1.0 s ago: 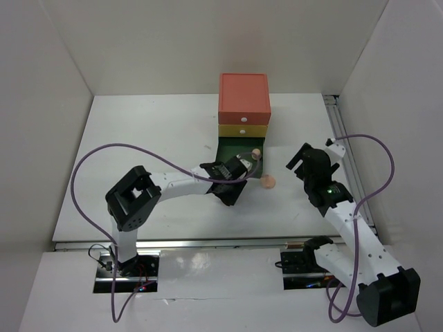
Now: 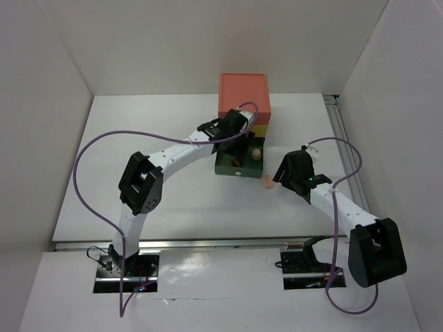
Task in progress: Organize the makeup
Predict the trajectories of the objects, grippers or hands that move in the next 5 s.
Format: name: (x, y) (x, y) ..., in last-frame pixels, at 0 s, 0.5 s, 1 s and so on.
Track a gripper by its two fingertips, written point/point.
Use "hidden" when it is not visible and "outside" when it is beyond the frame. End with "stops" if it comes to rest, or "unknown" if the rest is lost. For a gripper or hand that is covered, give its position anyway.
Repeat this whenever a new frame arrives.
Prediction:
round peach makeup puff: (268, 182) (268, 182) (270, 167) (265, 155) (235, 164) (235, 164) hidden hidden hidden hidden hidden
small brown makeup item: (237, 163) (251, 166) (251, 166) (251, 166) (251, 166) hidden hidden hidden hidden hidden hidden
beige makeup sponge: (256, 154) (256, 154) (256, 154) (256, 154) hidden hidden (259, 150) (260, 143) hidden hidden hidden
green drawer: (239, 157) (239, 157) (239, 157) (239, 157) (240, 157) (240, 156) (242, 153) (244, 146) (244, 138) (244, 134) (244, 133)
robot's left gripper: (229, 148)/(246, 155) (221, 142)/(242, 151) (197, 145)/(219, 151) (196, 116)/(218, 118) (215, 104)/(234, 105) (221, 102)/(229, 102) (221, 101)/(228, 101) (222, 100)/(227, 101) (222, 100)/(227, 101) (222, 100)/(227, 101) (207, 101)/(228, 104)
robot's right gripper: (277, 177)/(291, 184) (270, 180)/(281, 186) (278, 180)/(278, 180) (268, 154)/(268, 154) (239, 152)/(255, 154) (235, 176)/(242, 175) (240, 175)/(246, 175) (239, 158)/(247, 158) (240, 147)/(247, 148) (235, 135)/(246, 137) (247, 136)/(268, 140)

